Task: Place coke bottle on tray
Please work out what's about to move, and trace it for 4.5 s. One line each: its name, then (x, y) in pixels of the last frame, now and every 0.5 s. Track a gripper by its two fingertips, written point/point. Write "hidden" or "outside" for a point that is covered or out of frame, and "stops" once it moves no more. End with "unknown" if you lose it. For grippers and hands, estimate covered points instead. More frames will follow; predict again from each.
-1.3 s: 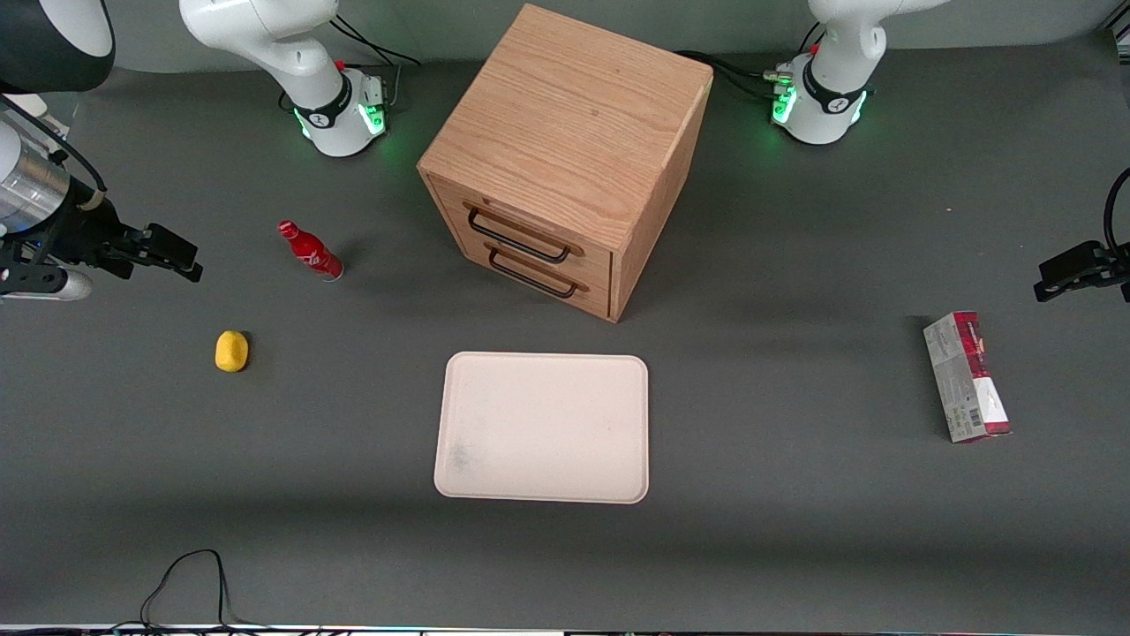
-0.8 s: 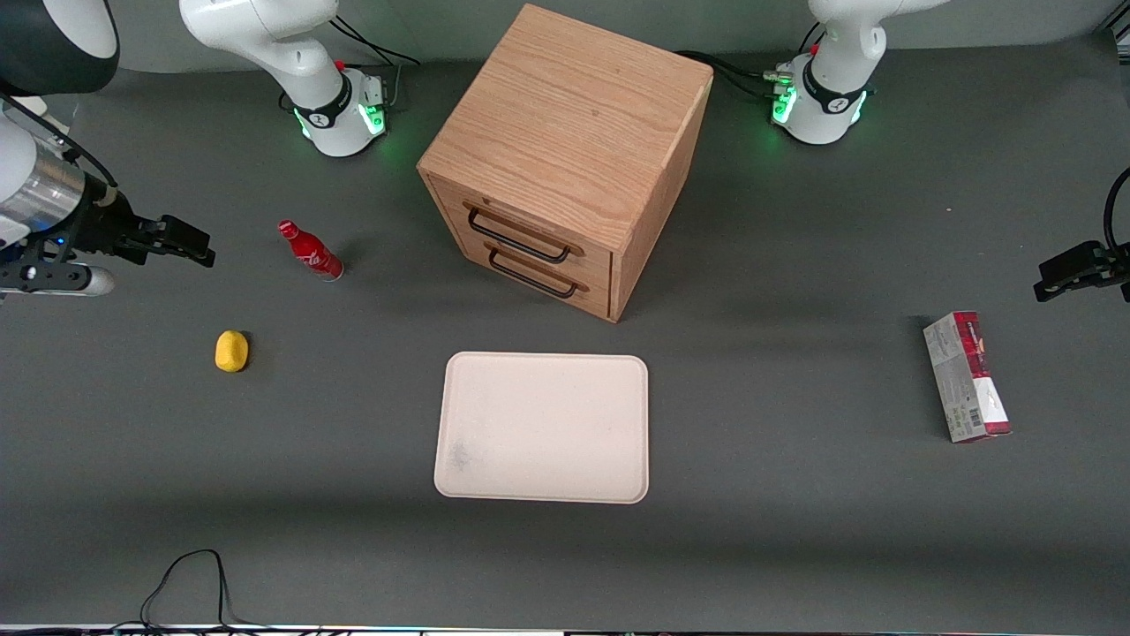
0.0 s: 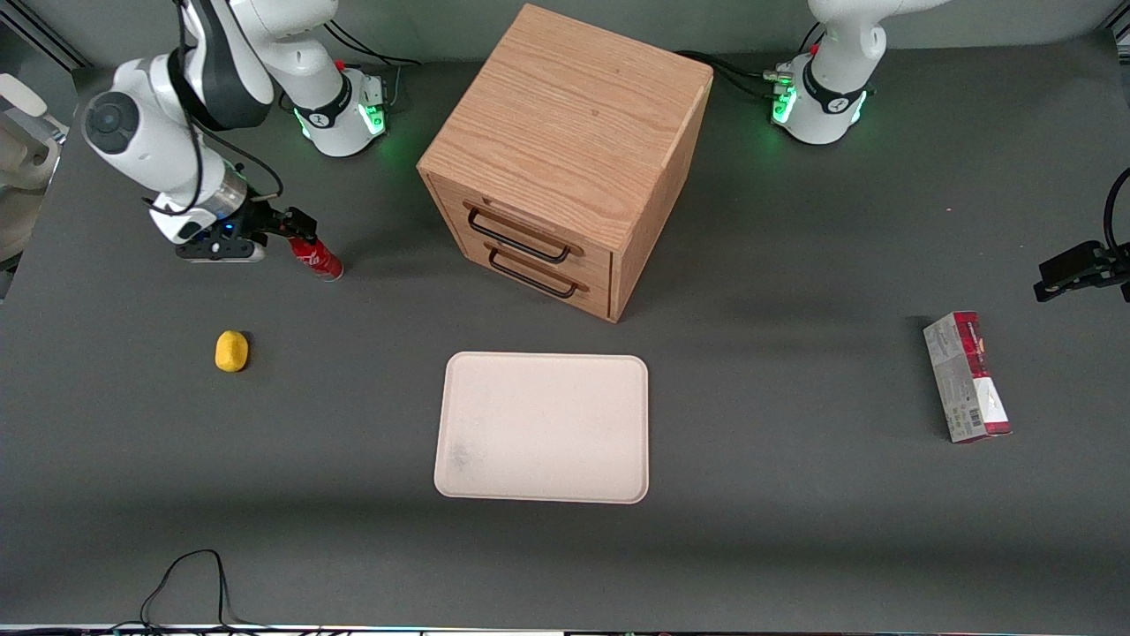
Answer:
red coke bottle: (313, 253) (313, 253) (313, 253) (313, 253) (296, 271) (280, 319) (348, 401) (405, 443) (446, 465) (456, 470)
gripper: (268, 242)/(314, 242) (279, 240)/(324, 237) (273, 240)/(312, 238) (287, 242)/(305, 241) (278, 257)/(298, 255) (240, 296)/(265, 293) (304, 388)/(332, 381) (410, 453)/(434, 445) (427, 459)/(449, 452) (413, 473)/(462, 459)

